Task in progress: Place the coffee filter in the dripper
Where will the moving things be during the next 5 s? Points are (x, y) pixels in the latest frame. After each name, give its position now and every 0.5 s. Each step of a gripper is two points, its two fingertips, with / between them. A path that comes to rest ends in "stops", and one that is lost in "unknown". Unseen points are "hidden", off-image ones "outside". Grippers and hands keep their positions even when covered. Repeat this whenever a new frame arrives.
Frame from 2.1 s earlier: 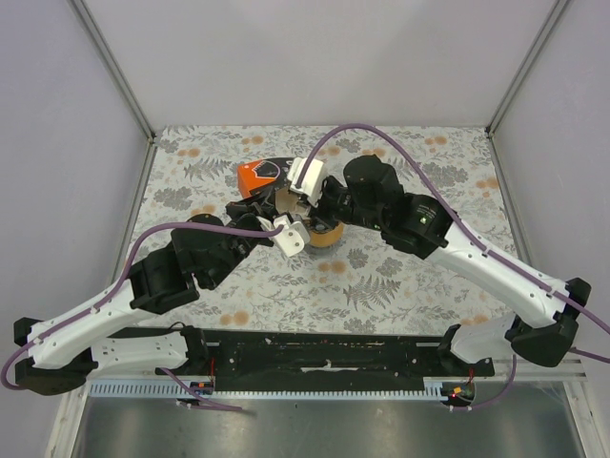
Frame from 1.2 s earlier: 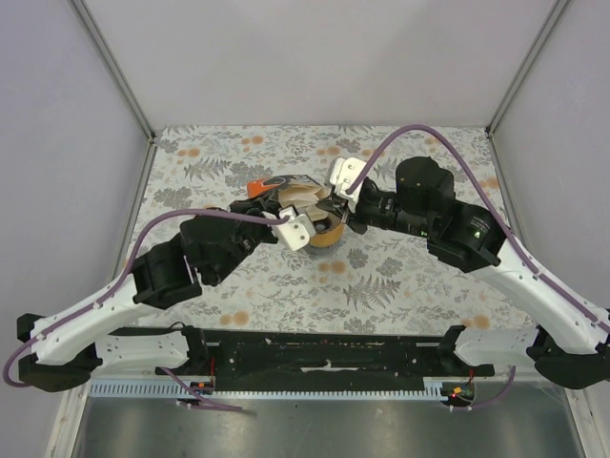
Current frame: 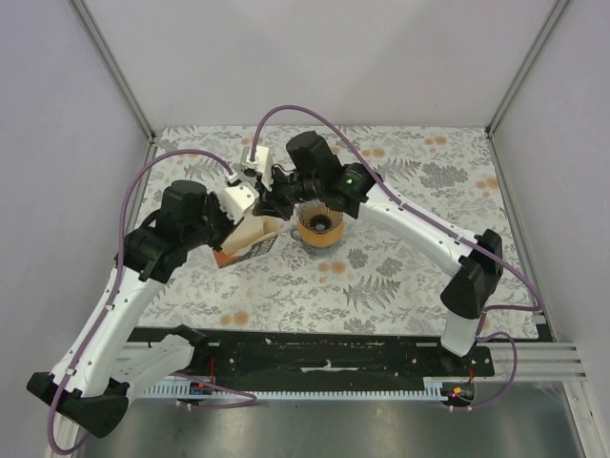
orange and black coffee filter box: (245, 240) (254, 260) (256, 270) stops
white paper coffee filter: (249, 232) (254, 250) (256, 259) (254, 260) (254, 260) (254, 260) (254, 260) (254, 260) (254, 260) (254, 260) (256, 253)
robot's left gripper: (234, 224)/(234, 224) (242, 244)/(242, 244) (244, 254)/(244, 254) (237, 252)/(244, 259) (233, 233)/(239, 242) (252, 262)/(256, 276) (256, 257)/(260, 272) (256, 253)/(260, 266) (257, 258)/(257, 258) (256, 262)/(256, 262) (254, 252)/(254, 252)
robot's right gripper: (254, 212)/(254, 212) (265, 239)/(265, 239) (267, 241)/(267, 241) (270, 246)/(270, 246) (269, 246)/(269, 246) (268, 246)/(268, 246) (269, 247)/(269, 247) (268, 246)/(268, 246) (268, 246)/(268, 246) (266, 254)/(270, 239) (272, 248)/(277, 223)

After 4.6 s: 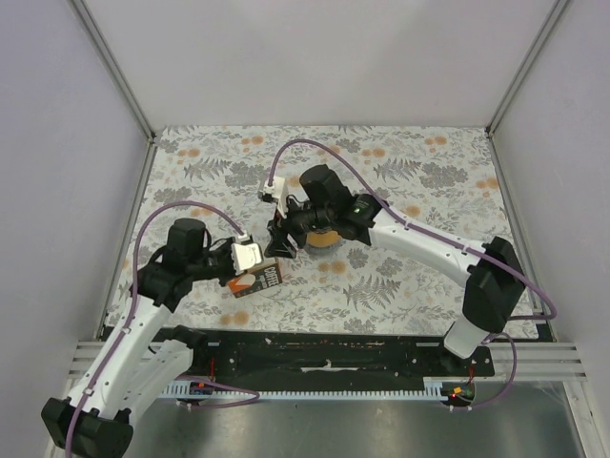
white paper coffee filter: (254, 260) (256, 252) (258, 244) (259, 246) (261, 247) stops
robot's left gripper: (256, 263)/(256, 263) (253, 243)/(253, 243) (254, 236)/(254, 236) (255, 236)/(255, 236) (255, 239)/(255, 239) (258, 242)/(258, 242) stops
robot's right gripper: (266, 254)/(270, 236) (277, 248)/(282, 219) (269, 252)/(269, 217) (268, 237)/(268, 237) (294, 252)/(293, 243) (301, 255)/(299, 244) (299, 252)/(298, 246) (299, 255)/(297, 243) stops

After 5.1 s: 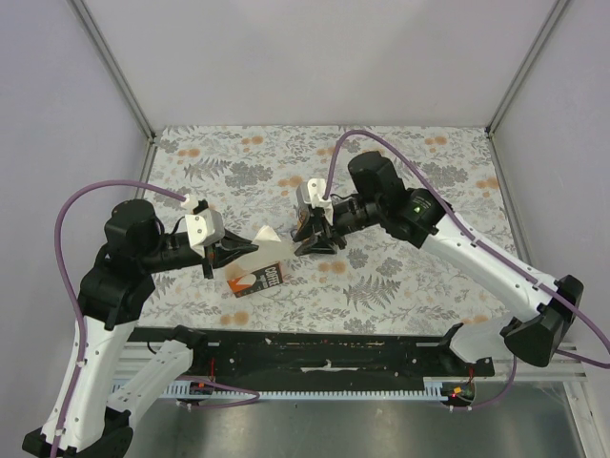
white paper coffee filter: (263, 250) (262, 250) (257, 254) (249, 259) stops
robot's left gripper: (258, 245)/(258, 245) (259, 246)/(259, 246) (254, 246)/(254, 246) (247, 253)/(247, 253) (244, 246)/(244, 246) (244, 247)/(244, 247) stops
robot's right gripper: (295, 252)/(293, 242) (294, 251)/(292, 241) (269, 257)/(268, 253) (256, 257)/(256, 257) (251, 248)/(251, 248) (255, 253)/(254, 244) (271, 246)/(271, 232) (268, 257)/(268, 244) (265, 257)/(264, 245) (266, 262)/(265, 251) (265, 266)/(264, 258)

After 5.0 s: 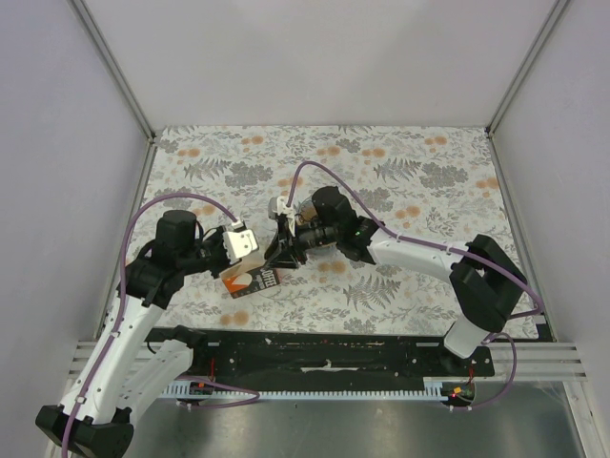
white paper coffee filter: (247, 261) (247, 261) (247, 261) (248, 262) (252, 262) (256, 260) (261, 258) (266, 253) (271, 247) (285, 233) (295, 226)
robot's left gripper: (246, 251)/(246, 251) (246, 252)/(246, 252) (246, 254)/(246, 254) (245, 251)/(248, 260) (242, 248)/(249, 268) (240, 248)/(246, 266) (237, 249)/(243, 266) (240, 258)/(244, 269) (248, 262)/(248, 262) (251, 252)/(251, 252) (246, 240)/(246, 240)
robot's right gripper: (265, 266)/(264, 258) (261, 257)/(260, 251) (259, 260)/(259, 257) (260, 259)/(260, 259) (268, 257)/(268, 257) (276, 255)/(276, 255) (281, 249)/(281, 249) (287, 243)/(287, 243) (290, 240)/(290, 240) (310, 221)/(310, 221) (318, 224)/(318, 224)

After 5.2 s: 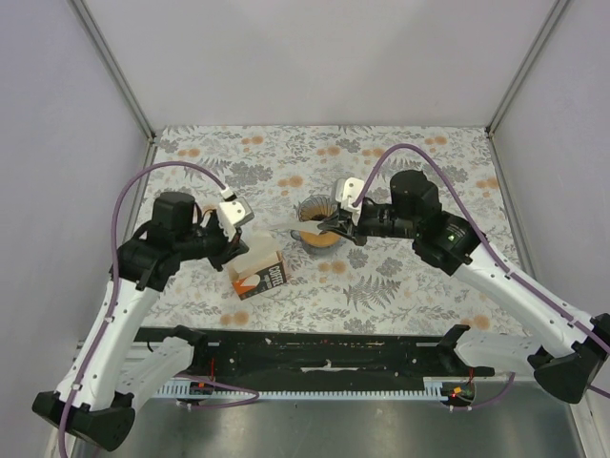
white paper coffee filter: (295, 227) (298, 229) (304, 231) (311, 233) (311, 234) (311, 234) (305, 238) (291, 247) (284, 231) (273, 233) (267, 233)
robot's left gripper: (248, 248)/(248, 248) (247, 259)/(247, 259) (245, 269)/(247, 272) (245, 238)/(253, 257) (244, 205)/(254, 217) (249, 190)/(261, 208) (271, 209)/(276, 233) (278, 219)/(280, 243) (280, 225)/(280, 243) (272, 240)/(272, 241) (262, 241)/(262, 241)
robot's right gripper: (319, 224)/(319, 224) (321, 226)/(321, 226) (321, 228)/(321, 228) (323, 232)/(323, 232) (355, 198)/(355, 198) (346, 208)/(346, 208) (343, 247)/(343, 247) (336, 240)/(336, 240) (324, 229)/(324, 229) (310, 224)/(310, 224) (302, 236)/(302, 225)

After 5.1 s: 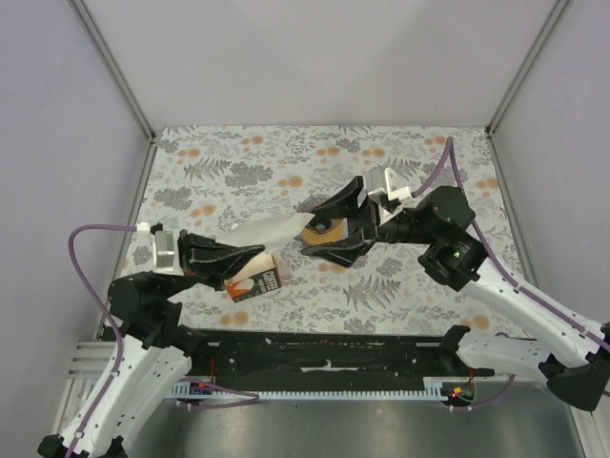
white paper coffee filter: (266, 233) (259, 216) (249, 196) (244, 190) (259, 184) (289, 206) (298, 240) (294, 252) stops
robot's left gripper: (263, 243)/(263, 243) (250, 203)/(250, 203) (234, 196)/(234, 196) (228, 192)/(228, 192) (234, 203)/(238, 207) (253, 215)/(270, 249) (280, 226)/(289, 260) (292, 250)/(293, 251) (288, 254)/(288, 254) stops
robot's right gripper: (302, 247)/(301, 214) (308, 198)/(324, 173) (268, 197)/(283, 191) (255, 199)/(265, 196) (256, 198)/(256, 198) (301, 215)/(301, 215) (319, 255)/(319, 255) (308, 256)/(308, 256) (322, 261)/(320, 238) (319, 257)/(318, 245) (320, 249)/(320, 242)

